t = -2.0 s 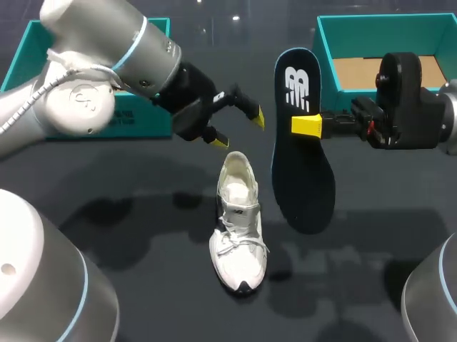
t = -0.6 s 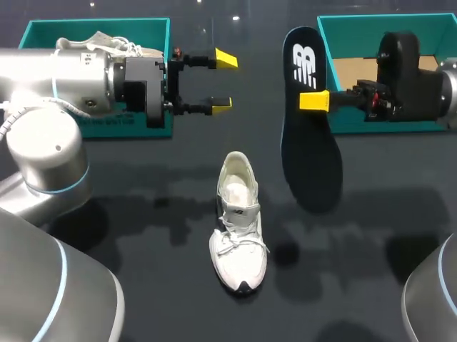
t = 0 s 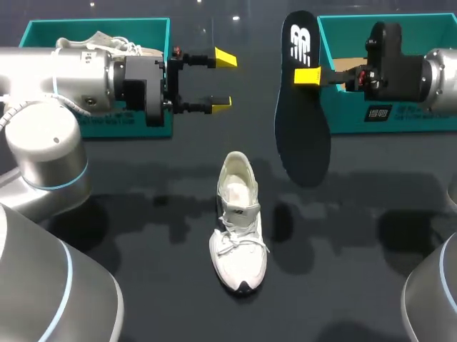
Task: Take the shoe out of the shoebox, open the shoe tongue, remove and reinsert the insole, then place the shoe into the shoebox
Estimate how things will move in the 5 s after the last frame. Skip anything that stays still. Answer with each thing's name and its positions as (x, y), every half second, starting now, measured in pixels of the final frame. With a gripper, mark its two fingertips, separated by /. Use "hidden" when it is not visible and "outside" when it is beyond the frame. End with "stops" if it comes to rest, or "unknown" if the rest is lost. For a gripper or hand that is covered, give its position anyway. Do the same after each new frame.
black and blue insole: (302, 103) (295, 94) (286, 86) (279, 85) (270, 83) (264, 83) (260, 81) (260, 81) (255, 79) (236, 77) (221, 71)
robot's left gripper: (236, 66)/(231, 101) (236, 66)/(231, 101) (235, 63)/(231, 98) (237, 62)/(234, 97) (252, 64)/(246, 98) (257, 72)/(254, 92) (260, 76)/(257, 90) (261, 81)/(260, 89) (258, 84)/(258, 86) (234, 80)/(234, 82) (215, 72)/(215, 75)
robot's right gripper: (294, 77)/(294, 77) (285, 65)/(285, 65) (276, 55)/(276, 56) (269, 57)/(269, 59) (259, 57)/(259, 59) (253, 59)/(253, 61) (248, 55)/(248, 57) (247, 57)/(247, 59) (250, 52)/(250, 65) (277, 55)/(275, 86) (279, 56)/(278, 87)

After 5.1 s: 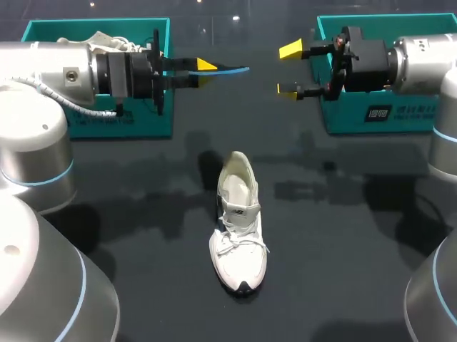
black and blue insole: (219, 70) (219, 63) (219, 57) (224, 66) (226, 83) (236, 98) (243, 105) (248, 108) stops
robot's left gripper: (216, 72)/(216, 75) (213, 70)/(213, 73) (222, 65)/(222, 67) (227, 64)/(227, 65) (228, 76)/(228, 75) (237, 85)/(237, 84) (244, 91)/(244, 89) (249, 93)/(249, 91) stops
robot's right gripper: (279, 56)/(278, 87) (279, 56)/(278, 87) (279, 56)/(278, 87) (278, 56)/(279, 85) (282, 45)/(293, 75) (278, 31)/(303, 60) (259, 24)/(299, 45) (233, 28)/(284, 37) (216, 39)/(270, 35) (204, 46)/(257, 35) (213, 47)/(267, 42)

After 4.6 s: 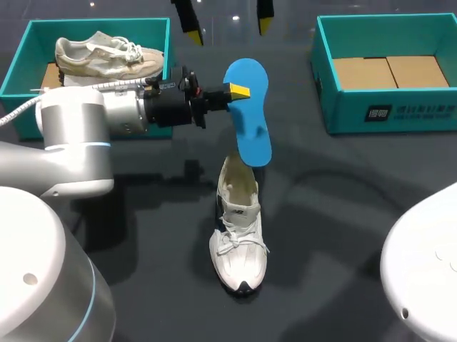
black and blue insole: (249, 110) (249, 110) (248, 110) (248, 110) (248, 108) (238, 90) (230, 74) (225, 65) (221, 57) (220, 61) (222, 75)
robot's left gripper: (250, 95)/(249, 93) (250, 95)/(249, 93) (249, 95)/(249, 93) (249, 95)/(249, 93) (248, 93)/(248, 91) (238, 83)/(238, 82) (232, 69)/(232, 69) (226, 65)/(226, 66) (223, 64)/(223, 66) (223, 68)/(223, 70) (226, 81)/(226, 83)
robot's right gripper: (203, 45)/(256, 36) (218, 47)/(271, 43) (238, 45)/(291, 50) (263, 50)/(312, 64) (269, 51)/(311, 75) (277, 52)/(310, 83) (285, 61)/(308, 94) (291, 64)/(304, 100) (297, 61)/(302, 99) (297, 65)/(301, 102) (297, 65)/(301, 102)

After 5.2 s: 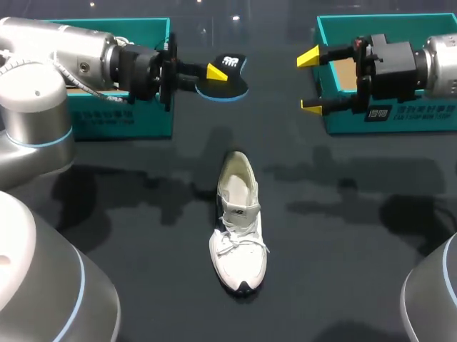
black and blue insole: (224, 79) (226, 79) (233, 83) (237, 84) (241, 84) (243, 84) (243, 86) (245, 85) (251, 87) (258, 85) (260, 94)
robot's left gripper: (226, 82)/(226, 85) (228, 81)/(228, 83) (234, 84)/(234, 86) (240, 84)/(239, 86) (245, 85)/(244, 87) (245, 87)/(245, 89) (245, 87)/(245, 89) (243, 88)/(241, 95) (220, 75)/(209, 114) (221, 82)/(210, 126) (207, 95)/(202, 138)
robot's right gripper: (296, 65)/(300, 102) (297, 65)/(301, 102) (274, 78)/(279, 112) (266, 80)/(271, 114) (252, 89)/(257, 113) (244, 92)/(246, 106) (243, 99)/(244, 105) (244, 100)/(245, 102) (251, 102)/(252, 104) (258, 101)/(258, 103) (263, 109)/(263, 110)

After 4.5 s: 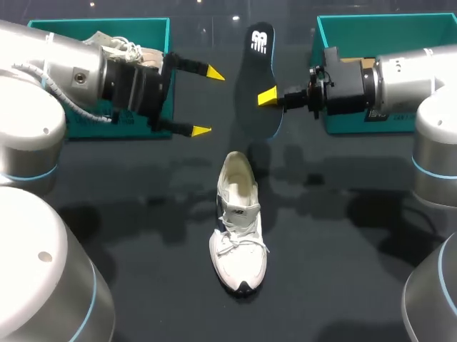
black and blue insole: (258, 85) (260, 94) (261, 102) (259, 110) (254, 114) (248, 116) (243, 119) (240, 121) (239, 122) stops
robot's left gripper: (221, 82)/(210, 126) (207, 95)/(202, 138) (195, 116)/(199, 151) (192, 133)/(195, 166) (194, 136)/(193, 168) (196, 157)/(193, 190) (194, 161)/(191, 194) (201, 167)/(197, 199) (208, 167)/(204, 199) (212, 168)/(209, 200) (213, 169)/(209, 201)
robot's right gripper: (258, 101)/(258, 103) (263, 109)/(263, 110) (261, 122)/(261, 123) (256, 129)/(257, 130) (252, 133)/(253, 134) (247, 140)/(247, 140) (244, 141)/(244, 141) (240, 144)/(240, 144) (238, 146)/(238, 146) stops

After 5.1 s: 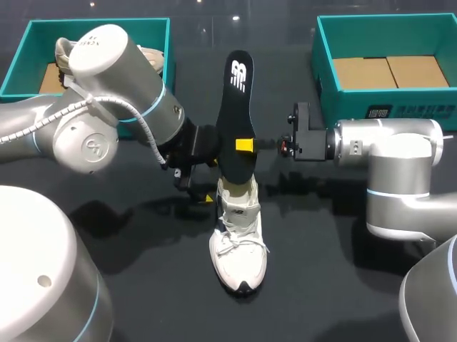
black and blue insole: (236, 122) (237, 124) (238, 126) (239, 133) (239, 142) (239, 150) (239, 157) (237, 162) (235, 160) (233, 158) (233, 157)
robot's right gripper: (236, 145)/(236, 145) (235, 147)/(236, 146) (236, 149)/(237, 149) (238, 155)/(238, 154) (239, 166)/(239, 165) (238, 175)/(238, 174) (237, 183)/(237, 183) (236, 188)/(236, 188) (233, 188)/(234, 186) (232, 184)/(233, 182) (230, 181)/(231, 179)

